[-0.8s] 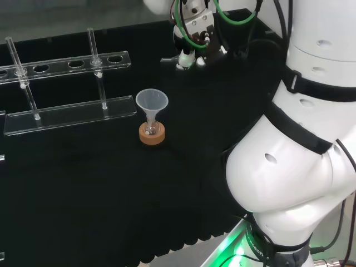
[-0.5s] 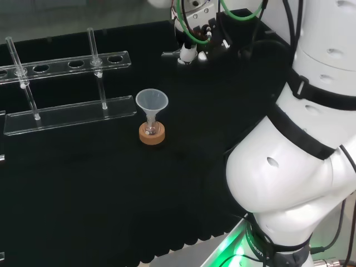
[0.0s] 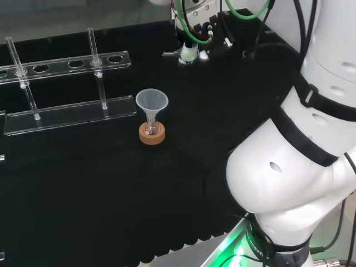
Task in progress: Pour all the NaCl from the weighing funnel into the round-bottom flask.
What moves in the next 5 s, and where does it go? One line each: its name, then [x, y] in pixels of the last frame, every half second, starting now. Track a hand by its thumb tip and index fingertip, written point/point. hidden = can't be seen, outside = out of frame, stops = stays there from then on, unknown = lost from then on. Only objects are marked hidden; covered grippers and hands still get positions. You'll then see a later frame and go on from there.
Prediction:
clear glass weighing funnel: [181, 53] [178, 56] [169, 60] [169, 60] [169, 62] [171, 72] [173, 79] [174, 84] [173, 85] stops
robot hand: [185, 60]/[187, 62] [183, 63]/[185, 65] [174, 68]/[176, 69] [175, 68]/[177, 69] [175, 70]/[178, 71] [176, 80]/[179, 81] [177, 85]/[180, 86] [178, 90]/[180, 91] [177, 90]/[179, 91] stops

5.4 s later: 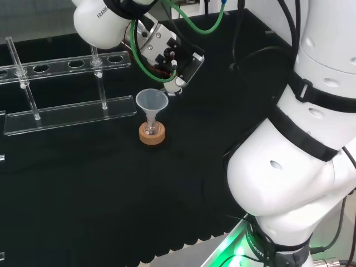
clear glass weighing funnel: [171, 86] [171, 86] [170, 86] [169, 87] [167, 87] [164, 87] [161, 87] [159, 87] [157, 86] [157, 85] [158, 74]
robot hand: [174, 92]/[177, 92] [175, 92]/[178, 92] [174, 91]/[178, 91] [172, 92]/[176, 91] [171, 93]/[175, 92] [169, 92]/[173, 91] [167, 92]/[171, 90] [164, 91]/[170, 89] [162, 90]/[168, 88] [162, 89]/[167, 87] [162, 79]/[166, 78]

